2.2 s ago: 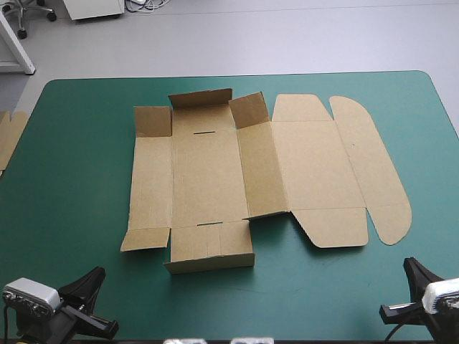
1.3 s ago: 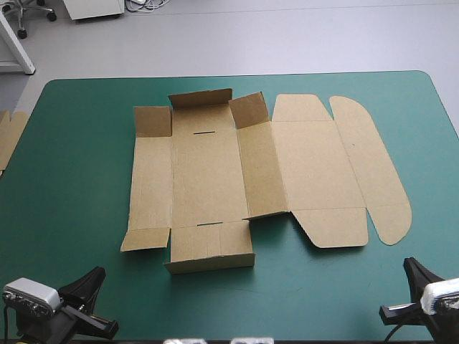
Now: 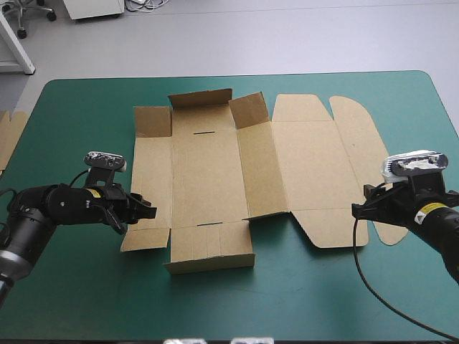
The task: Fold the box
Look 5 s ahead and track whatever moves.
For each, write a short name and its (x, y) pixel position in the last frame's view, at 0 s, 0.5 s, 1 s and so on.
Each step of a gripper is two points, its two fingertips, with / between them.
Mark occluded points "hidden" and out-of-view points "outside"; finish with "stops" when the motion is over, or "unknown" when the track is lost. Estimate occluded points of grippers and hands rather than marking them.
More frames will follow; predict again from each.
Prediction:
brown cardboard box: (262, 178) (262, 178) (262, 178) (263, 178) (265, 177) (265, 177) (264, 181) (262, 189) (257, 204) (237, 216) (217, 207)
left gripper: (137, 195)/(141, 199) (105, 188)/(108, 205) (115, 195)/(119, 205) (130, 208)/(139, 205) (145, 205)/(151, 198) (154, 194)/(157, 190) (154, 187)/(157, 185) (149, 182)/(151, 180) (149, 169)/(151, 167) (162, 132)/(164, 132) (174, 103)/(174, 107)
right gripper: (364, 190)/(367, 186) (360, 195)/(363, 191) (358, 196)/(361, 192) (358, 196)/(361, 193) (358, 196)/(361, 193) (358, 196)/(361, 193) (358, 196)/(361, 192) (358, 194)/(361, 190) (358, 194)/(361, 190) (359, 195)/(362, 191) (370, 181)/(373, 177)

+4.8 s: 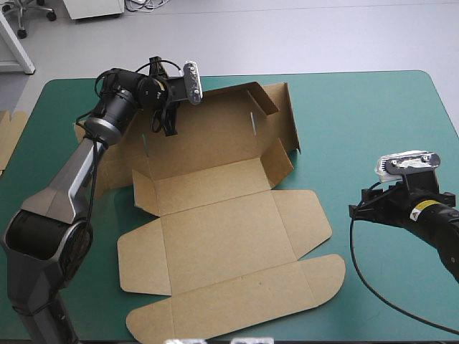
brown cardboard box: (214, 206) (222, 209) (223, 213) (224, 216) (229, 216) (242, 217) (242, 219) (240, 219) stops
left gripper: (172, 102)/(172, 107) (176, 104)/(177, 108) (186, 124)/(187, 128) (194, 139)/(195, 143) (199, 139)/(200, 143) (214, 139)/(214, 143) stops
right gripper: (361, 193)/(364, 189) (383, 164)/(386, 160) (393, 143)/(395, 139) (401, 122)/(403, 117) (396, 108)/(399, 103) (373, 111)/(375, 106) (341, 108)/(342, 104) (331, 126)/(332, 122) (325, 142)/(325, 138) (313, 158)/(313, 154) (310, 172)/(310, 167)

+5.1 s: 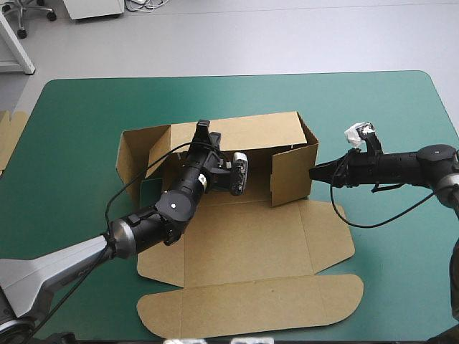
right gripper: (309, 175)/(309, 171) (320, 167)/(320, 162) (330, 162)/(329, 158) (360, 138)/(362, 133) (357, 113)/(359, 108) (332, 132)/(331, 128) (318, 152)/(317, 148) (302, 168)/(301, 163) (293, 170)/(291, 166) (284, 167)/(285, 161) (284, 155)/(291, 148)

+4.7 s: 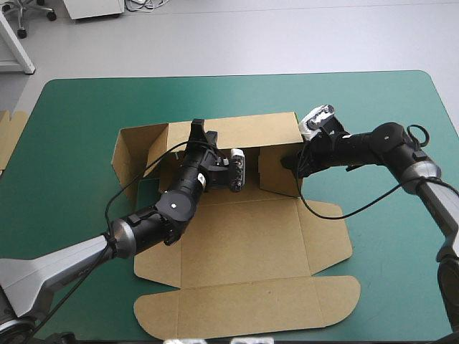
brown cardboard box: (234, 221) (236, 219) (243, 220) (241, 220) (243, 222) (245, 224) (245, 224) (243, 223) (248, 225) (265, 226) (275, 223)
left gripper: (212, 137)/(213, 141) (214, 133)/(215, 137) (214, 132)/(215, 137) (218, 125)/(219, 148) (236, 126)/(238, 149) (257, 130)/(260, 147) (190, 118)/(195, 130) (87, 100)/(93, 107) (48, 117)/(56, 120) (68, 143)/(76, 146) (76, 147)/(83, 150)
right gripper: (282, 164)/(285, 157) (286, 150)/(294, 143) (289, 143)/(297, 136) (290, 142)/(297, 136) (290, 143)/(297, 137) (290, 144)/(297, 138) (290, 144)/(297, 139) (290, 145)/(296, 139) (294, 144)/(300, 139) (306, 141)/(311, 136) (308, 131)/(315, 127)

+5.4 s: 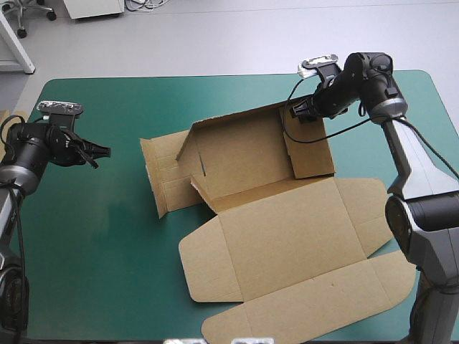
brown cardboard box: (278, 219) (278, 219) (278, 219) (279, 218) (281, 220) (283, 228) (283, 227) (283, 226) (284, 226) (288, 226) (289, 217)
left gripper: (79, 149)/(85, 152) (79, 150)/(85, 152) (79, 150)/(85, 153) (79, 150)/(85, 153) (79, 150)/(85, 153) (81, 150)/(87, 153) (82, 150)/(88, 153) (83, 150)/(89, 153) (84, 150)/(90, 153) (85, 150)/(90, 153) (92, 153)/(97, 157)
right gripper: (303, 120)/(312, 116) (307, 130)/(320, 130) (311, 150)/(325, 149) (319, 164)/(330, 162) (328, 159)/(338, 158) (322, 166)/(338, 164) (316, 153)/(336, 150) (315, 144)/(334, 140) (317, 155)/(335, 151) (324, 155)/(332, 153) (326, 143)/(331, 142)

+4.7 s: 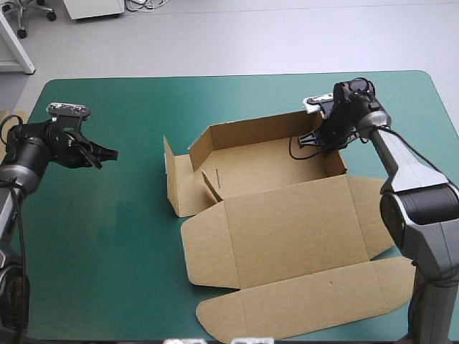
brown cardboard box: (290, 227) (288, 211) (284, 189) (282, 177) (286, 180) (290, 181) (289, 180) (285, 177) (274, 176) (268, 175) (266, 179)
left gripper: (85, 150)/(91, 153) (96, 155)/(101, 159) (115, 155)/(119, 159) (155, 137)/(157, 140) (197, 120)/(198, 123) (218, 107)/(218, 111) (224, 101)/(225, 106) (230, 97)/(230, 102) (229, 97)/(228, 102) (221, 102)/(222, 106) (208, 110)/(211, 112)
right gripper: (325, 154)/(331, 153) (327, 137)/(332, 135) (332, 118)/(337, 117) (334, 110)/(339, 108) (332, 113)/(337, 110) (333, 113)/(338, 111) (333, 114)/(338, 112) (332, 114)/(337, 112) (325, 115)/(330, 113) (320, 113)/(325, 112) (316, 113)/(321, 112)

